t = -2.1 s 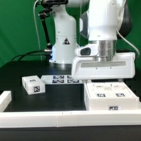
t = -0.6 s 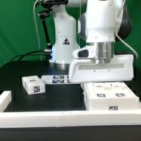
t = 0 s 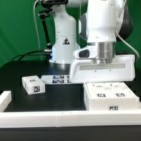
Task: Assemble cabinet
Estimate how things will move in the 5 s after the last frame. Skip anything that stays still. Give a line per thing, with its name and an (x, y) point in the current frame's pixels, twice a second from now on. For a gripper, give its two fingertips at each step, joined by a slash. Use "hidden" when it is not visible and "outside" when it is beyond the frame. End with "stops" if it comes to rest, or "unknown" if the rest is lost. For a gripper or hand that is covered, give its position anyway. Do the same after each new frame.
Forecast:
white cabinet body with doors: (110, 97) (110, 96) (111, 93) (111, 90) (110, 89) (110, 87) (110, 86) (109, 86) (111, 89) stops
gripper: (90, 97)/(115, 95) (99, 96)/(106, 96) (102, 96)/(102, 96) (103, 82)/(103, 82) (103, 74)/(103, 74) (103, 68)/(103, 68) (105, 62)/(105, 62) (103, 57)/(103, 57) (106, 54)/(106, 54) (97, 61)/(106, 60) (52, 68)/(77, 66)

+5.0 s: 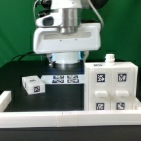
white cabinet top block: (33, 85) (33, 85) (33, 85) (33, 85) (33, 85) (33, 85) (33, 85) (33, 85) (39, 77) (51, 63) (61, 61)
gripper: (52, 68)/(77, 66) (43, 69)/(68, 67) (35, 72)/(58, 69) (25, 73)/(47, 68) (23, 77)/(44, 72) (20, 83)/(41, 78) (20, 86)/(41, 81) (23, 85)/(38, 82) (26, 79)/(41, 76) (39, 63)/(55, 61) (50, 60)/(68, 58)

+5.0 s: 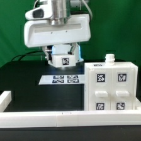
white cabinet top block: (61, 61) (68, 56) (83, 50) (95, 46) (106, 42) (111, 46) (111, 52) (111, 56) (111, 57) (111, 57) (109, 57)
gripper: (50, 60)/(68, 58) (55, 56)/(72, 54) (78, 44)/(98, 42) (81, 46)/(100, 43) (93, 41)/(114, 38) (97, 46)/(119, 43) (97, 50)/(118, 47) (96, 56)/(118, 53) (97, 55)/(118, 53) (97, 55)/(119, 53) (97, 55)/(121, 54)

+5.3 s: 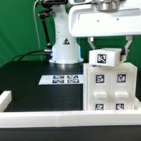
white cabinet body with doors: (110, 89) (111, 89) (112, 89) stops
white cabinet top block: (108, 57) (110, 57) (112, 57) (114, 57) stops
gripper: (100, 54)/(122, 55) (105, 54)/(123, 55) (110, 54)/(121, 56) (115, 53)/(118, 56) (117, 48)/(123, 51) (118, 44)/(127, 44) (109, 47)/(138, 45) (104, 48)/(138, 44) (103, 48)/(137, 44) (106, 49)/(131, 45) (112, 50)/(128, 46)

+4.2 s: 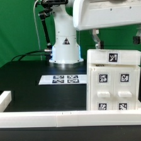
gripper: (103, 49)/(134, 44) (110, 50)/(131, 46) (113, 51)/(124, 47) (111, 57)/(120, 52) (110, 57)/(117, 53) (106, 57)/(120, 54) (102, 56)/(124, 55) (102, 56)/(126, 55) (104, 57)/(124, 56) (107, 56)/(119, 57) (110, 56)/(118, 58)

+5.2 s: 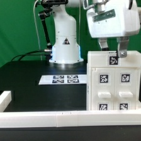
white cabinet body with doors: (113, 89) (113, 89) (113, 89) (113, 89) (113, 89) (113, 89) (113, 89) (113, 89) (113, 89) (112, 89) (109, 89)
white cabinet top block: (115, 59) (115, 59) (115, 59) (115, 59) (115, 59) (115, 59) (115, 59) (115, 59) (114, 59) (112, 59) (109, 59)
gripper: (107, 55)/(120, 57) (107, 48)/(125, 47) (104, 50)/(131, 47) (101, 51)/(135, 46) (102, 49)/(136, 44) (103, 49)/(128, 45) (110, 52)/(121, 47) (114, 57)/(114, 52) (113, 63)/(112, 58) (111, 62)/(113, 59) (101, 62)/(112, 59)

